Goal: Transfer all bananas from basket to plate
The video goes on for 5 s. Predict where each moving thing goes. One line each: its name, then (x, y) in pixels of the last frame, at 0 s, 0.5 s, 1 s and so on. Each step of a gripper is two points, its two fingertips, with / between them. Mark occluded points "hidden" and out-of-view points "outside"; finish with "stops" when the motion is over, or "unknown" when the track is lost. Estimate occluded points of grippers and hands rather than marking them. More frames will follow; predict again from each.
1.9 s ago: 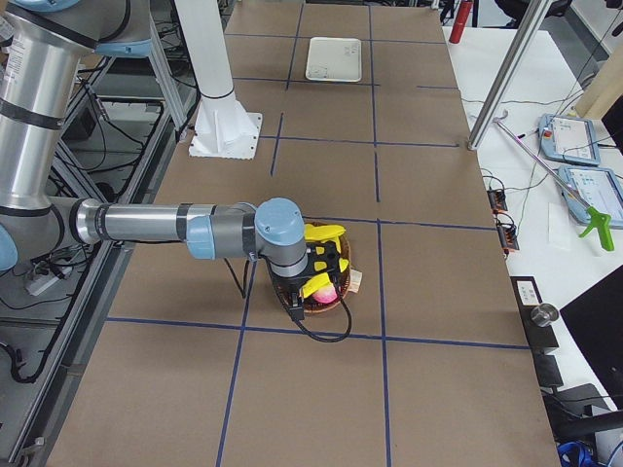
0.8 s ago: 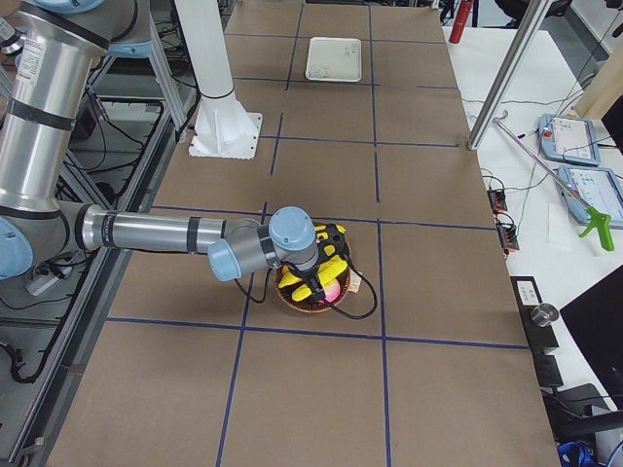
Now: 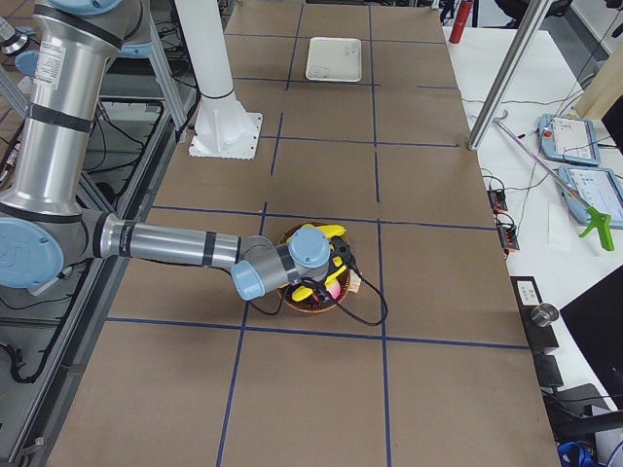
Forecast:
yellow banana: (320, 280) (320, 280) (320, 280) (321, 280) (322, 278) (332, 268) (349, 251) (360, 213) (369, 173) (362, 149) (354, 127)
robot's left gripper: outside outside outside outside outside outside outside outside outside (358, 4)/(351, 9) (360, 25)/(357, 28)
robot's right gripper: (308, 274)/(323, 299) (310, 276)/(324, 299) (306, 277)/(318, 297) (307, 283)/(313, 293) (310, 279)/(316, 290) (313, 272)/(319, 283) (329, 252)/(334, 264) (352, 216)/(356, 227) (355, 173)/(357, 183) (345, 138)/(348, 147) (336, 116)/(338, 125)

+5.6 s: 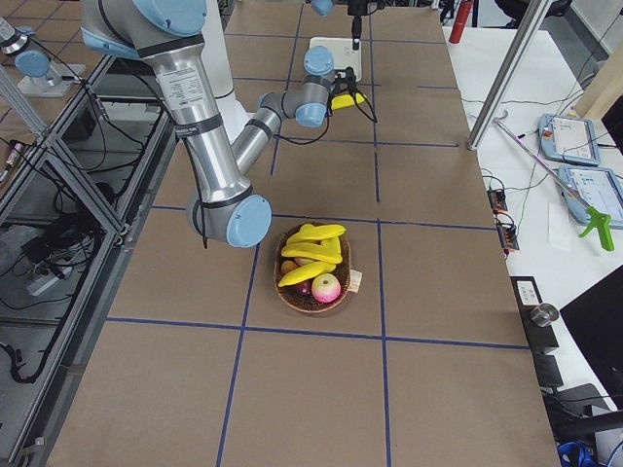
yellow banana: (345, 101) (342, 95) (339, 89) (337, 85) (337, 85) (337, 85) (339, 82) (342, 79) (344, 76) (341, 63) (337, 49)
robot's left gripper: (354, 50)/(355, 51) (350, 64)/(352, 65) (342, 74)/(346, 74) (338, 84)/(342, 83) (337, 87)/(339, 87) (335, 89)/(338, 88) (335, 89)/(337, 88) (336, 87)/(338, 87) (345, 81)/(347, 82) (350, 62)/(353, 64) (343, 43)/(346, 46)
robot's right gripper: (327, 103)/(328, 112) (321, 91)/(322, 100) (319, 87)/(320, 96) (318, 86)/(319, 95) (318, 85)/(319, 94) (318, 85)/(319, 94) (318, 82)/(319, 96) (319, 76)/(320, 100) (320, 81)/(320, 104) (325, 97)/(324, 118) (330, 120)/(331, 139)

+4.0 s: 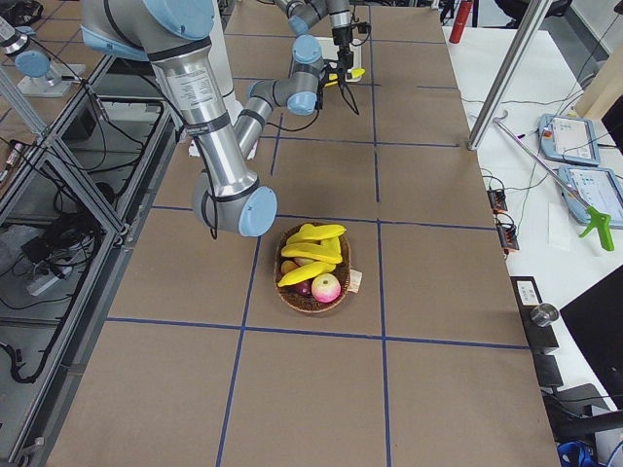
yellow banana: (345, 76) (341, 62) (337, 49) (334, 39) stops
robot's left gripper: (346, 80)/(348, 81) (350, 61)/(353, 63) (343, 42)/(345, 45) (337, 39)/(340, 43) (340, 41)/(342, 44) (344, 34)/(348, 40) stops
robot's right gripper: (320, 82)/(321, 105) (325, 98)/(324, 120) (330, 121)/(332, 140) (334, 136)/(338, 156) (334, 142)/(338, 162) (331, 151)/(335, 171) (315, 181)/(323, 202) (301, 212)/(311, 235) (294, 242)/(308, 266) (293, 258)/(306, 282) (292, 265)/(303, 286)

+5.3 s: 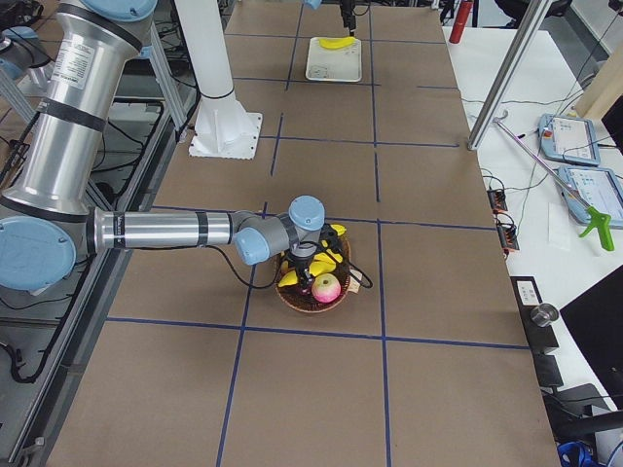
yellow banana: (307, 272) (308, 272) (309, 272) (322, 259) (335, 247) (347, 215) (358, 168) (357, 132) (348, 106) (340, 90) (340, 89)
curved yellow banana: (311, 252) (311, 252) (311, 252) (310, 258) (309, 263) stops
robot's left gripper: (345, 30)/(350, 38) (345, 30)/(350, 38) (345, 30)/(350, 38) (345, 30)/(350, 38) (347, 30)/(352, 38) (354, 33)/(356, 38) (358, 42)/(360, 42) (360, 48)/(367, 45) (358, 58)/(367, 53) (352, 72)/(365, 66) (340, 87)/(353, 82)
robot's right gripper: (291, 266)/(301, 285) (293, 271)/(298, 282) (295, 272)/(300, 282) (304, 267)/(310, 278) (321, 249)/(326, 260) (341, 211)/(346, 222) (348, 168)/(352, 178) (341, 125)/(343, 136) (328, 103)/(329, 113) (321, 88)/(322, 99) (320, 85)/(321, 95)

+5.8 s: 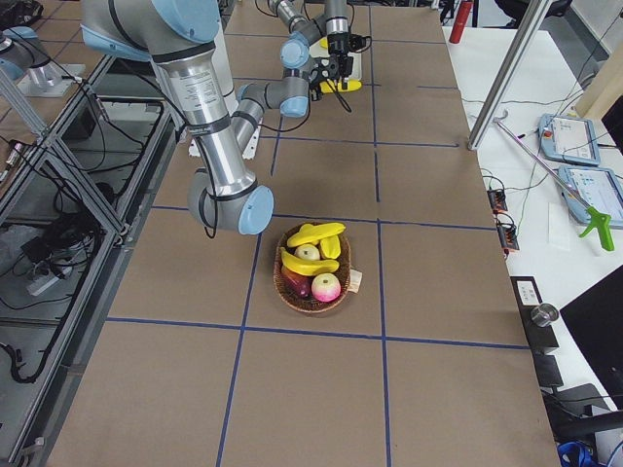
yellow banana: (340, 86) (338, 85) (344, 79) (351, 73) (352, 65) (344, 53) stops
robot's left gripper: (336, 93)/(344, 91) (337, 92)/(342, 90) (339, 92)/(345, 90) (353, 82)/(359, 82) (352, 67)/(357, 68) (345, 55)/(349, 57) (343, 46)/(347, 49) (344, 40)/(350, 44) (347, 29)/(354, 33) stops
robot's right gripper: (320, 84)/(321, 94) (321, 79)/(323, 95) (324, 75)/(325, 99) (332, 87)/(332, 111) (339, 123)/(340, 146) (340, 156)/(344, 178) (335, 167)/(342, 190) (336, 167)/(342, 189) (325, 185)/(334, 207) (316, 205)/(325, 228) (309, 210)/(316, 234)

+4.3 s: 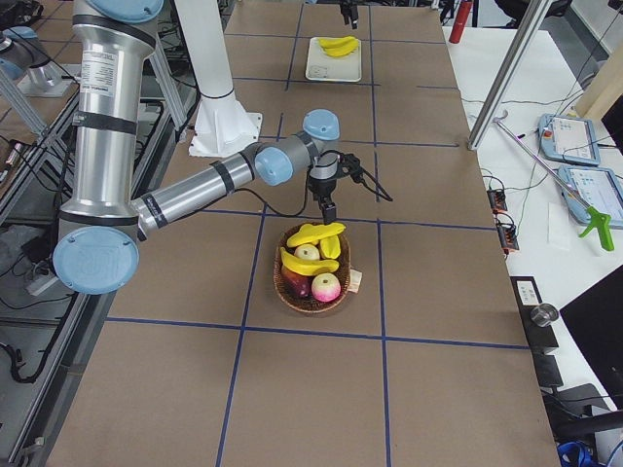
yellow banana: (316, 233) (316, 233) (316, 233) (316, 233) (317, 229) (318, 224) (323, 209) (334, 181) (345, 153) (341, 128) (337, 104)
robot's left gripper: (347, 27)/(354, 31) (347, 27)/(353, 30) (346, 27)/(353, 31) (346, 27)/(353, 31) (346, 27)/(353, 31) (346, 27)/(353, 31) (346, 27)/(353, 31) (350, 32)/(355, 36) (356, 42)/(359, 44) (355, 55)/(360, 53) (350, 67)/(357, 64)
robot's right gripper: (317, 202)/(327, 224) (313, 207)/(320, 231) (304, 216)/(310, 238) (298, 227)/(304, 247) (298, 231)/(303, 246) (299, 231)/(301, 240) (305, 218)/(308, 228) (320, 195)/(323, 205) (327, 158)/(329, 168) (322, 123)/(323, 132) (318, 97)/(318, 107)

